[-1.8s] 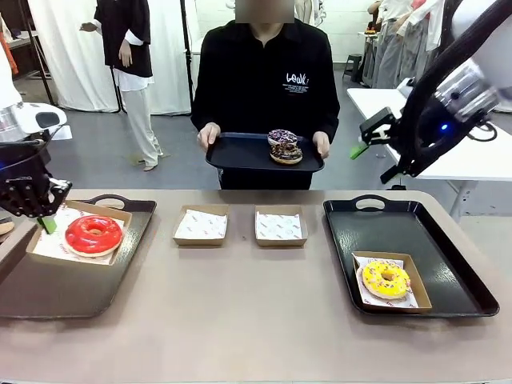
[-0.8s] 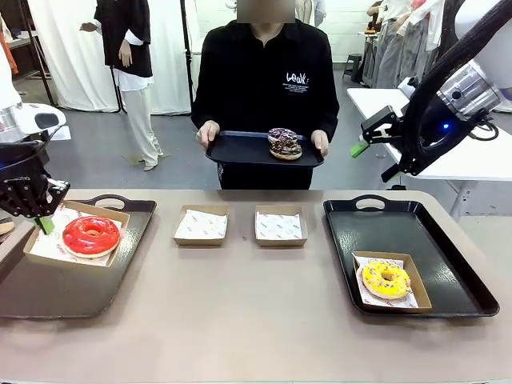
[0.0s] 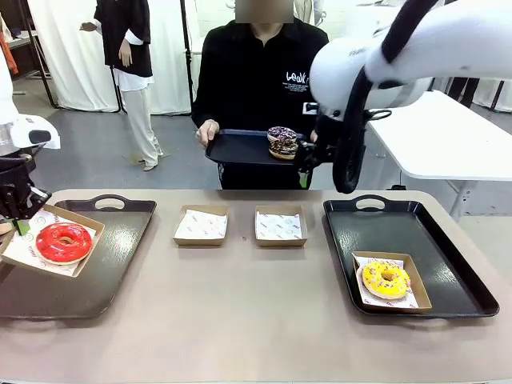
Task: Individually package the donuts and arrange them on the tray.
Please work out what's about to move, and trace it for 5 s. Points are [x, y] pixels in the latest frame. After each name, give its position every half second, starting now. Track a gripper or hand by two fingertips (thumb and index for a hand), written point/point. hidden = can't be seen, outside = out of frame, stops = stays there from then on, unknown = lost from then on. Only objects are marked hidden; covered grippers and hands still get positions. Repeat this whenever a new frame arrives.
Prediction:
red glazed donut: [63, 243] [69, 250] [73, 250] [77, 251] [82, 255] [85, 260] [88, 262] [91, 266] [94, 269] [94, 272] [93, 275]
paper-lined cardboard box: [53, 241] [58, 246] [62, 247] [66, 248] [72, 253] [75, 258] [77, 261] [80, 264] [84, 268] [84, 272] [84, 275]
robot's left gripper: [22, 232]/[21, 232] [30, 237]/[29, 237] [29, 237]/[29, 237] [32, 237]/[31, 237] [44, 243]/[44, 243] [47, 251]/[47, 251] [49, 251]/[48, 251] [56, 257]/[56, 257] [58, 262]/[58, 262] [58, 261]/[58, 261] [71, 264]/[46, 261]
robot's right gripper: [341, 183]/[306, 183] [323, 191]/[289, 187] [321, 193]/[287, 188] [319, 196]/[286, 191] [315, 212]/[282, 207] [317, 220]/[285, 215] [319, 223]/[286, 219] [320, 224]/[287, 219] [320, 225]/[288, 220] [320, 226]/[288, 222] [306, 230]/[297, 229]

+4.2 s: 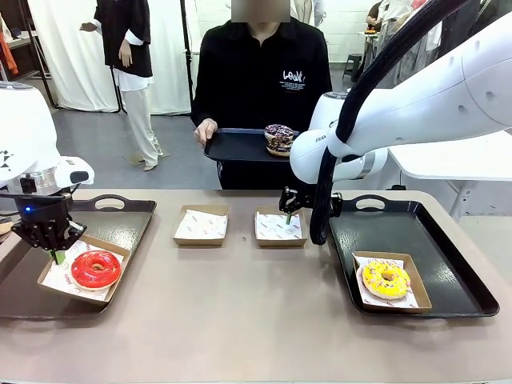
paper-lined cardboard box: [281, 226] [281, 226] [281, 226] [281, 221] [280, 212] [280, 204] [287, 177] [290, 164] stops
dark donut with white and pink drizzle: [278, 134] [279, 134] [280, 134] [280, 134] [280, 134] [279, 134] [279, 135] [279, 136] [278, 136] [276, 140] [274, 146]
hand on the left: [209, 138]/[205, 146] [209, 138]/[205, 146] [209, 138]/[205, 146] [209, 138]/[205, 146] [209, 138]/[205, 146] [209, 138]/[205, 146] [209, 141]/[205, 149] [234, 126]/[228, 135] [264, 132]/[272, 134] [273, 142]/[289, 139] [270, 147]/[286, 143]
robot's left gripper: [58, 261]/[58, 261] [58, 262]/[58, 261] [76, 264]/[39, 259] [78, 262]/[38, 257] [79, 261]/[37, 256] [85, 235]/[50, 239] [21, 200]/outside outside outside stops
robot's right gripper: [321, 226]/[288, 222] [319, 227]/[287, 223] [312, 230]/[292, 228] [303, 230]/[299, 230] [301, 229]/[300, 229] [303, 205]/[303, 205] [315, 170]/[315, 170] [316, 163]/[316, 163] [314, 163]/[313, 163] stops

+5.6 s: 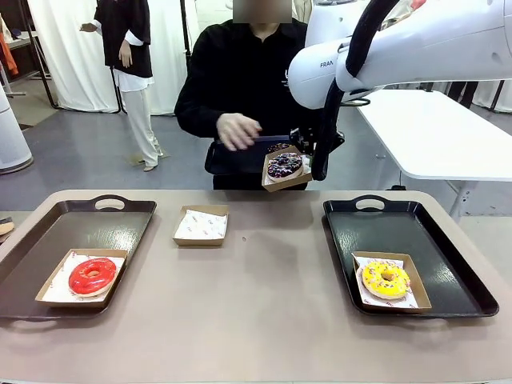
paper-lined cardboard box: [287, 168] [287, 168] [287, 168] [287, 168] [327, 162] [374, 179] [374, 197] [374, 198] stops
dark donut with white and pink drizzle: [285, 167] [285, 167] [285, 167] [285, 167] [321, 163] [366, 179] [366, 198] [366, 199] stops
chocolate donut with sprinkles: [282, 153] [277, 154] [273, 154] [269, 155] [275, 153] [288, 151] [294, 150] [288, 151] stops
small black serving tray: [262, 155] [257, 156] [252, 157] [247, 158] [254, 156] [267, 154] [274, 152] [266, 152] stops
hand on the left: [259, 129]/[257, 136] [238, 136]/[234, 143] [218, 143]/[212, 150] [197, 150]/[190, 158] [203, 148]/[196, 156] [214, 146]/[209, 154] [221, 142]/[216, 152] [216, 143]/[209, 152] stops
hand on the right: outside outside outside [302, 149]/[308, 155] [309, 149]/[314, 155] [322, 149]/[326, 155] [328, 147]/[333, 154] [320, 149]/[325, 155] stops
robot's left gripper: outside outside outside outside [23, 185]/[4, 218] [101, 165]/[65, 184] [141, 178]/[102, 183] [167, 201]/[131, 204] [180, 209]/[146, 213] stops
robot's right gripper: [313, 165]/[312, 165] [313, 165]/[312, 165] [313, 165]/[312, 165] [312, 165]/[312, 165] [344, 158]/[344, 158] [403, 168]/[402, 168] [403, 191]/[402, 191] stops

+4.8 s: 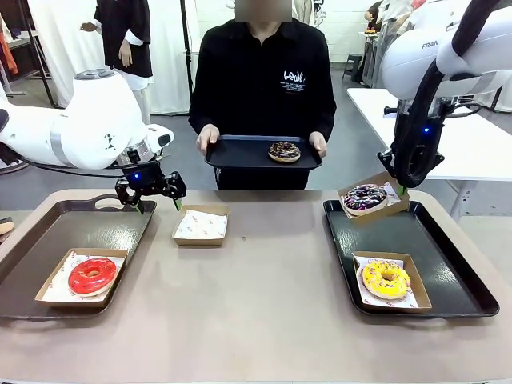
paper-lined cardboard box: [374, 198] [372, 206] [371, 213] [366, 216] [363, 217] [362, 220] [362, 221] [363, 225] stops
dark donut with white and pink drizzle: [366, 199] [365, 206] [364, 214] [359, 217] [357, 218] [356, 220] [356, 222] [357, 225] stops
robot's left gripper: [178, 208]/[144, 212] [180, 208]/[147, 211] [192, 207]/[159, 210] [195, 209]/[162, 211] [192, 211]/[160, 214] [193, 213]/[161, 215] [193, 219]/[161, 221] [185, 225]/[171, 226] [180, 226]/[177, 226] [179, 225]/[178, 226] [180, 223]/[179, 223]
robot's right gripper: [402, 193]/[401, 193] [398, 191]/[397, 191] [398, 210]/[397, 210] [391, 213]/[391, 213] [388, 216]/[388, 216] [388, 217]/[387, 217] [388, 220]/[387, 220] [398, 220]/[377, 219] [403, 220]/[372, 218] [405, 220]/[370, 217] [406, 214]/[370, 211]

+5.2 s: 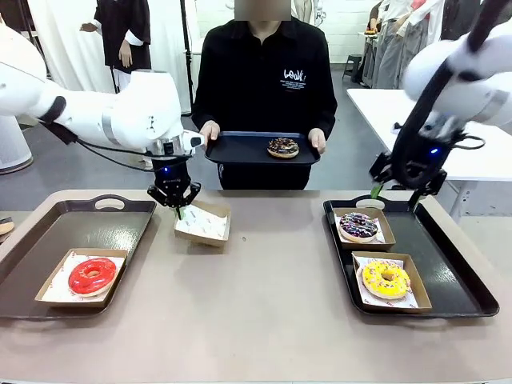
paper-lined cardboard box: [203, 223] [215, 201] [226, 178] [236, 160] [237, 160] [238, 161] [238, 163] [238, 163] [238, 163] [197, 176] [145, 192]
chocolate donut with sprinkles: [283, 147] [282, 147] [281, 147] [280, 147] [267, 144] [248, 145] [240, 158] [240, 161] [241, 162] [202, 176] [154, 193]
small black serving tray: [262, 149] [261, 149] [260, 148] [258, 148] [259, 148] [261, 148] [263, 149] [262, 150] [254, 152] [248, 153] [244, 153]
hand on the left: [214, 139]/[206, 147] [235, 143]/[237, 147] [256, 147]/[268, 147] [273, 149]/[294, 147] [261, 146]/[282, 143] [242, 147]/[263, 145] [238, 159]/[255, 163] [240, 130]/[240, 136] [208, 141]/[203, 148] [196, 147]/[192, 152] [193, 148]/[187, 152]
hand on the right: [314, 146]/[321, 152] [313, 146]/[319, 152] [312, 146]/[318, 152] [311, 146]/[317, 152] [312, 146]/[317, 152] [314, 146]/[319, 153] [316, 146]/[321, 153] [314, 147]/[320, 153] [306, 148]/[312, 155] [301, 150]/[306, 156] [297, 152]/[302, 157]
robot's left gripper: [180, 219]/[180, 219] [187, 190]/[187, 190] [203, 159]/[202, 159] [211, 156]/[210, 156] [211, 156]/[211, 156] [212, 156]/[211, 156] [211, 156]/[211, 156] [212, 156]/[211, 156] [212, 156]/[211, 156] [196, 148]/[196, 148] [127, 180]/[126, 180]
robot's right gripper: [408, 209]/[372, 200] [480, 196]/[453, 166] [508, 199]/[497, 167] outside outside stops

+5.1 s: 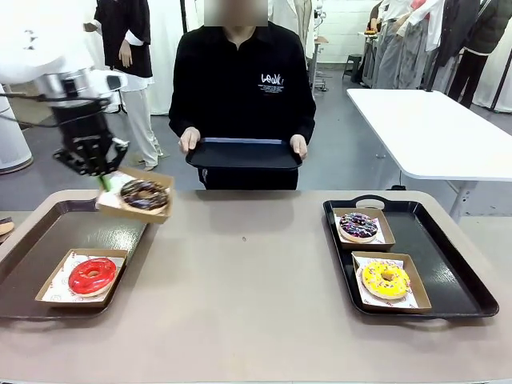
paper-lined cardboard box: [135, 195] [114, 196] [92, 197] [79, 199] [96, 202] [107, 214] [111, 220] [111, 224] stops
chocolate donut with sprinkles: [145, 197] [123, 199] [102, 200] [88, 202] [104, 205] [114, 217] [116, 224] [116, 227] stops
small black serving tray: [243, 154] [277, 146] [310, 139] [341, 132] [366, 128] [396, 132] [412, 135] [423, 140] [431, 146] stops
hand on the left: [192, 148]/[186, 152] [233, 145]/[229, 150] [274, 141]/[272, 148] [317, 138]/[316, 146] [365, 137]/[365, 144] [408, 148]/[403, 154] [427, 151]/[422, 156] [439, 155]/[434, 161] [447, 161]/[442, 165] stops
hand on the right: [296, 152]/[302, 158] [317, 140]/[324, 144] [337, 129]/[347, 131] [354, 118]/[366, 119] [357, 112]/[368, 111] [367, 114]/[378, 114] [385, 118]/[392, 116] [396, 122]/[402, 121] [403, 128]/[409, 127] stops
robot's left gripper: [111, 187]/[110, 187] [55, 194]/[54, 194] [45, 193]/[44, 193] [48, 192]/[48, 192] [73, 198]/[72, 198] [84, 208]/[84, 208] [87, 215]/[87, 215] [90, 215]/[89, 215] [98, 215]/[80, 215] [104, 200]/[70, 200] [84, 147]/[59, 167]

